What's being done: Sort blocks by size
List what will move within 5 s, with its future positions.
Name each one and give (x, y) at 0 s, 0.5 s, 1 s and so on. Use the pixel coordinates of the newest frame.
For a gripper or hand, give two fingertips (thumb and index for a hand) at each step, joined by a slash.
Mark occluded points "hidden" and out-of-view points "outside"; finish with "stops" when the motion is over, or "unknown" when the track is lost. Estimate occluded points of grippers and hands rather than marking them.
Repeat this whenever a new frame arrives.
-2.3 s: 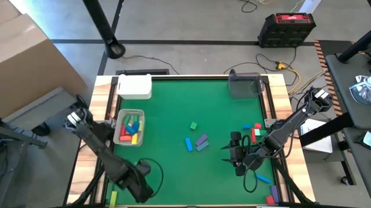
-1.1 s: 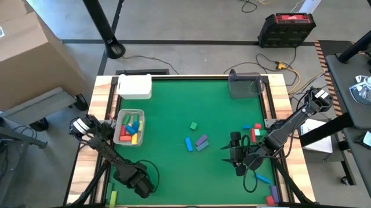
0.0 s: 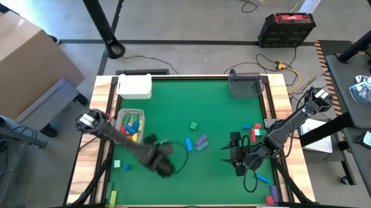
left gripper: (158, 151)/(154, 158) (157, 101)/(158, 107) (151, 90)/(155, 95) (145, 89)/(149, 93) (138, 88)/(144, 91) (138, 88)/(144, 90) (138, 88)/(145, 90) (137, 88)/(146, 90) (132, 83)/(145, 86) (145, 98)/(153, 108) (169, 127)/(168, 143)
right gripper: (220, 148)/(221, 159) (224, 153)/(225, 163) (226, 153)/(228, 163) (229, 152)/(231, 161) (231, 151)/(233, 159) (231, 150)/(233, 159) (231, 149)/(233, 158) (231, 149)/(232, 158) (230, 146)/(231, 156) (223, 140)/(224, 152) (214, 135)/(215, 148)
hand on the left: outside outside outside outside outside outside outside outside (24, 17)/(21, 21) (18, 29)/(16, 34) (10, 49)/(8, 54)
hand on the right: outside outside outside outside outside outside outside (77, 9)/(81, 12) (72, 16)/(76, 19) (65, 33)/(70, 36) (60, 53)/(65, 57)

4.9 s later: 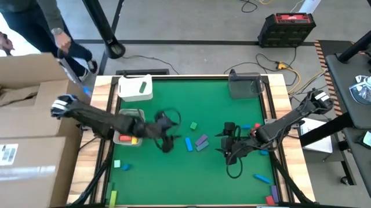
blue cylinder block: (188, 144) (188, 144) (188, 144) (190, 145) (181, 116) (173, 93) hidden hidden hidden (173, 92) (167, 86)
left gripper: (166, 124)/(165, 140) (183, 139)/(181, 154) (187, 138)/(188, 153) (189, 139)/(191, 151) (184, 129)/(185, 142) (179, 115)/(179, 128) (176, 90)/(178, 102) (176, 91)/(179, 102) (170, 88)/(175, 97) (166, 89)/(179, 87) (161, 83)/(172, 83)
right gripper: (214, 136)/(215, 149) (213, 132)/(213, 146) (213, 131)/(213, 146) (213, 131)/(213, 146) (213, 132)/(213, 147) (213, 132)/(213, 148) (214, 133)/(213, 148) (216, 137)/(216, 152) (221, 144)/(222, 158) (223, 147)/(224, 161) (223, 146)/(224, 159)
hand on the left: (10, 44)/(9, 50) (7, 67)/(6, 72) (2, 92)/(1, 96) outside outside outside outside outside outside outside outside
hand on the right: (60, 49)/(66, 52) (58, 72)/(64, 75) (52, 95)/(59, 97) (47, 116)/(54, 118) (38, 146)/(45, 148) (29, 177)/(36, 179) (21, 206)/(28, 207) outside outside outside outside

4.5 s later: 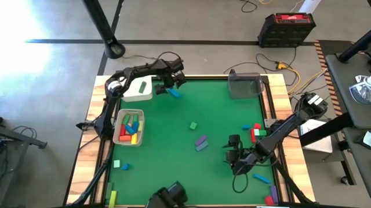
blue cylinder block: (173, 92) (167, 86) (161, 80) (155, 74) (136, 85) (134, 88) stops
left gripper: (166, 89)/(179, 87) (161, 83)/(172, 83) (156, 78)/(165, 78) (151, 72)/(159, 73) (133, 83)/(140, 83) (131, 87)/(138, 87) (130, 89)/(141, 89) (128, 80)/(142, 83) (162, 115)/(165, 127) (189, 134)/(188, 149) (196, 135)/(198, 148)
right gripper: (223, 147)/(224, 161) (223, 146)/(224, 159) (223, 146)/(225, 158) (224, 145)/(225, 156) (222, 145)/(223, 157) (221, 143)/(221, 155) (221, 140)/(220, 153) (221, 139)/(220, 153) stops

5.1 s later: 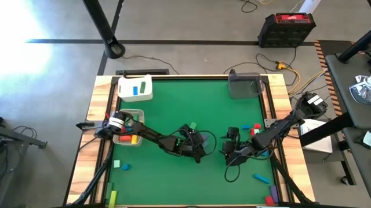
purple long block: (201, 140) (198, 139) (196, 139) (192, 137) (173, 113) hidden hidden (138, 87) stops
left gripper: (197, 135)/(199, 147) (194, 136)/(198, 143) (193, 136)/(197, 143) (189, 134)/(192, 141) (170, 111)/(174, 117) (144, 87)/(150, 90) (136, 85)/(142, 86) (135, 87)/(141, 87) (133, 86)/(142, 87) (145, 102)/(153, 106) (167, 130)/(170, 140)
right gripper: (219, 138)/(219, 151) (222, 137)/(221, 150) (220, 138)/(219, 151) (219, 138)/(218, 151) (218, 138)/(217, 151) (217, 139)/(217, 150) (219, 139)/(219, 150) (222, 144)/(222, 155) (224, 147)/(224, 159) (223, 145)/(223, 158) (223, 142)/(221, 155)

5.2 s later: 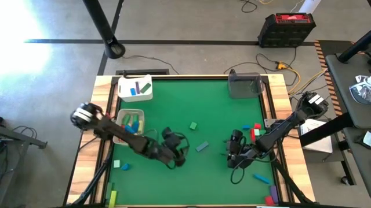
grey-blue long block: (202, 146) (202, 146) (202, 146) hidden hidden hidden hidden hidden hidden (140, 89) hidden
left gripper: (176, 142)/(177, 154) (192, 144)/(197, 155) (197, 144)/(202, 152) (185, 132)/(190, 138) (164, 112)/(169, 117) (143, 91)/(147, 96) (136, 87)/(142, 89) (136, 87)/(142, 88) (136, 88)/(143, 88) (135, 88)/(144, 88) (131, 85)/(142, 87)

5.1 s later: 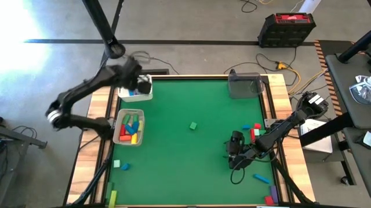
left gripper: (130, 84)/(141, 87) (136, 142)/(127, 152) (127, 172)/(116, 181) (122, 187)/(111, 193) (120, 190)/(110, 194) (118, 194)/(109, 196) (126, 184)/(119, 187) (128, 184)/(121, 188) (129, 182)/(122, 186) (137, 170)/(131, 175) (157, 142)/(153, 149)
right gripper: (223, 143)/(222, 157) (220, 143)/(218, 157) (215, 143)/(213, 158) (212, 143)/(211, 158) (212, 143)/(210, 158) (211, 144)/(210, 158) (211, 144)/(210, 158) (211, 144)/(210, 158) (211, 144)/(210, 158) (211, 144)/(211, 158) (213, 146)/(213, 158)

